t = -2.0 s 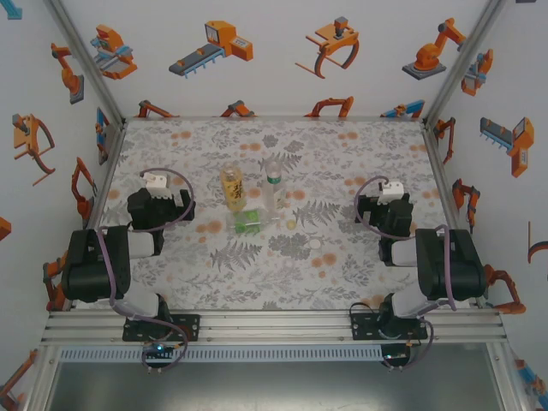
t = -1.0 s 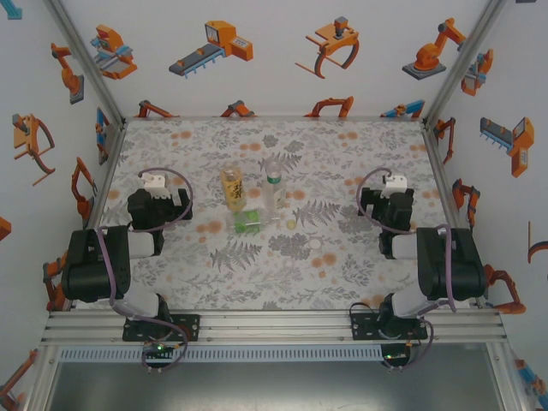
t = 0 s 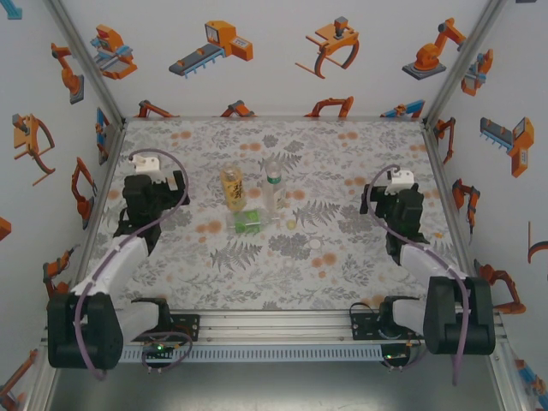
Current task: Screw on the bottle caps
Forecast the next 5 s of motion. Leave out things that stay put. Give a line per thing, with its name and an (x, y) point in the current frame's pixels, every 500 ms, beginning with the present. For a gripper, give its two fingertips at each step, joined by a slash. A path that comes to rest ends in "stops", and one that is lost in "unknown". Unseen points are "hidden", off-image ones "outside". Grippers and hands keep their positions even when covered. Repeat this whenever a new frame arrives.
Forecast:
clear bottle with green band: (274, 186) (274, 186) (274, 186) (274, 186) (274, 186) (278, 183) (283, 179) (295, 188) (292, 202) (281, 205) (278, 206)
robot's left gripper: (151, 178)/(181, 175) (147, 170)/(178, 165) (160, 185)/(189, 185) (161, 187)/(190, 187) (161, 187)/(189, 187) (162, 187)/(190, 187) (173, 185)/(198, 188) (219, 184)/(236, 204) (253, 191)/(260, 224) (275, 194)/(277, 231) (294, 203)/(293, 236)
robot's right gripper: (366, 184)/(395, 184) (320, 196)/(343, 185) (283, 190)/(302, 173) (265, 175)/(283, 159) (260, 180)/(275, 167) (262, 176)/(274, 166) (270, 172)/(283, 161) (281, 180)/(294, 167) (281, 197)/(286, 180) (276, 201)/(276, 180) (274, 204)/(273, 182)

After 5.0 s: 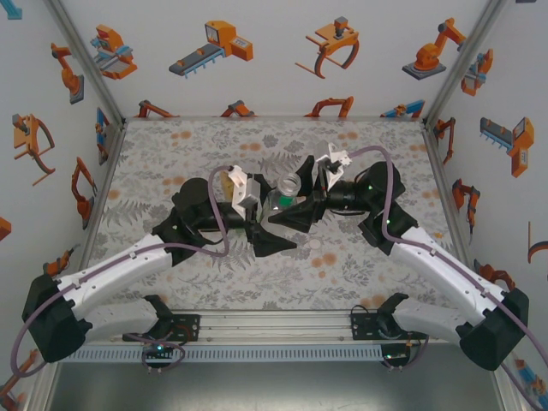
clear bottle with green band: (278, 206) (278, 207) (278, 208) (277, 208) (253, 198) (221, 183) (214, 188) stops
robot's left gripper: (294, 203)/(293, 236) (294, 204)/(293, 233) (292, 206)/(291, 230) (291, 206)/(290, 228) (263, 196)/(265, 218) (223, 187)/(230, 205) (219, 194)/(227, 210) stops
robot's right gripper: (274, 204)/(273, 182) (277, 205)/(275, 183) (277, 207)/(274, 184) (277, 205)/(276, 183) (291, 205)/(295, 175) (285, 185)/(298, 174) (297, 208)/(315, 205) (299, 228)/(317, 226) (301, 229)/(318, 227) (302, 232)/(319, 229) (298, 228)/(315, 225)

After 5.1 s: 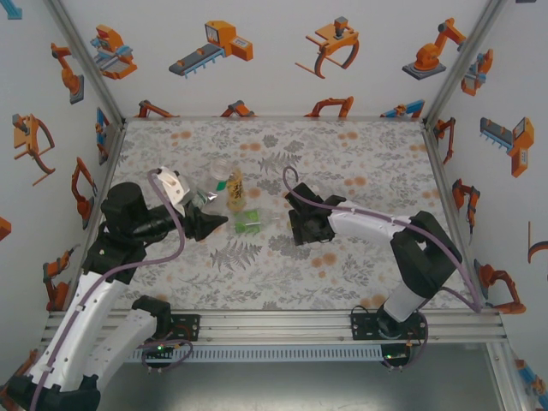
robot's right gripper: (298, 228)/(315, 226) (299, 230)/(316, 227) (301, 231)/(316, 228) (308, 228)/(312, 228) (306, 224)/(310, 225) (308, 222)/(319, 225) (307, 222)/(321, 224) (303, 226)/(318, 225) stops

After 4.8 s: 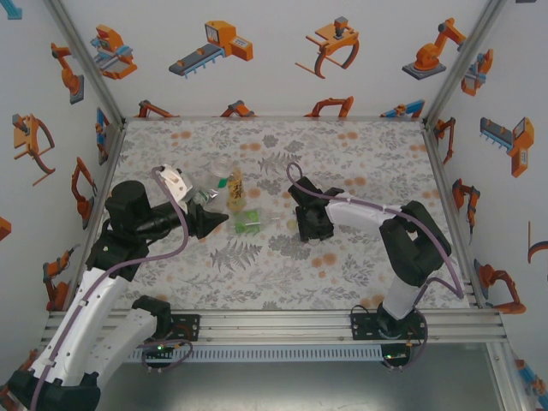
clear bottle with green band: (213, 183) (213, 183) (213, 183) (213, 183) (214, 183) (215, 182) (216, 182) (216, 183) (216, 183) (222, 187) (247, 220)
white bottle cap: (314, 240) (314, 240) (314, 240) (314, 240) (314, 240) (314, 240) hidden hidden hidden hidden (301, 222)
robot's left gripper: (216, 190)/(226, 206) (216, 190)/(226, 206) (216, 190)/(226, 206) (216, 190)/(226, 206) (216, 190)/(226, 206) (218, 190)/(228, 205) (219, 191)/(229, 206) (220, 192)/(229, 207) (220, 192)/(229, 207) (226, 197)/(234, 212) (245, 220)/(250, 238)
robot's right gripper: (304, 228)/(317, 226) (304, 228)/(317, 226) (304, 228)/(317, 226) (304, 228)/(317, 226) (304, 228)/(316, 226) (306, 225)/(318, 224) (304, 233)/(315, 231) (302, 232)/(316, 230) (303, 232)/(316, 230) (303, 228)/(314, 226) (293, 207)/(303, 201)

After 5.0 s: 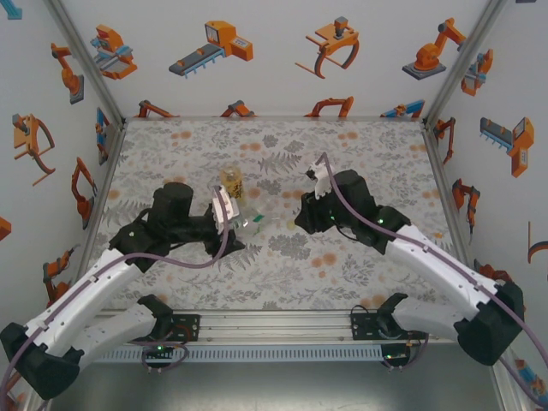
clear bottle with green band: (247, 220) (259, 236) (259, 239) (259, 240) (259, 240) (259, 241) (258, 245) (255, 243) (252, 238) (249, 233) (248, 230)
white bottle cap: (301, 222) (297, 226) (290, 235) (287, 235) (284, 236) (283, 238) (282, 241) (279, 239) (275, 233) (271, 226) (270, 223)
robot's left gripper: (244, 219)/(250, 237) (251, 237)/(252, 256) (252, 241)/(253, 260) (253, 242)/(253, 262) (253, 243)/(253, 263) (253, 245)/(253, 264) (251, 248)/(251, 267) (249, 243)/(249, 263) (246, 240)/(247, 260) (243, 233)/(246, 253) (239, 232)/(243, 251)
robot's right gripper: (293, 207)/(303, 202) (293, 220)/(297, 208) (285, 235)/(286, 219) (280, 235)/(280, 219) (278, 237)/(278, 221) (276, 239)/(276, 223) (274, 243)/(273, 227) (272, 240)/(271, 223) (270, 233)/(271, 217) (268, 213)/(274, 206) (271, 205)/(277, 209)

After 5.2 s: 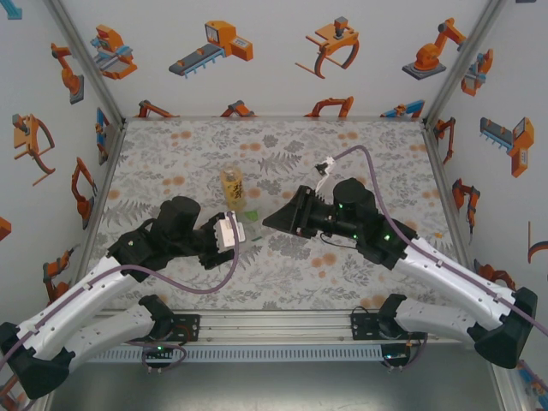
clear bottle with green band: (248, 230) (252, 235) (255, 239) (256, 241) (256, 241) (255, 240) (251, 233) (247, 222) (247, 219) (256, 235) (259, 240)
white bottle cap: (270, 223) (275, 229) (278, 234) (279, 236) (279, 237) (278, 236) (274, 227) (269, 215) (269, 210) (279, 229) (283, 236)
robot's left gripper: (239, 232)/(243, 251) (247, 234)/(249, 254) (250, 239)/(251, 259) (252, 241)/(252, 262) (252, 242)/(252, 262) (252, 242)/(252, 262) (245, 232)/(248, 252) (238, 220)/(244, 240) (238, 219)/(244, 238) (251, 237)/(252, 257) (255, 245)/(253, 265)
robot's right gripper: (272, 205)/(279, 209) (280, 204)/(294, 195) (281, 230)/(286, 206) (275, 243)/(274, 217) (273, 242)/(271, 219) (272, 240)/(271, 223) (268, 220)/(272, 207) (270, 194)/(278, 194) (272, 192)/(280, 194) (280, 208)/(289, 191) (279, 242)/(279, 218)

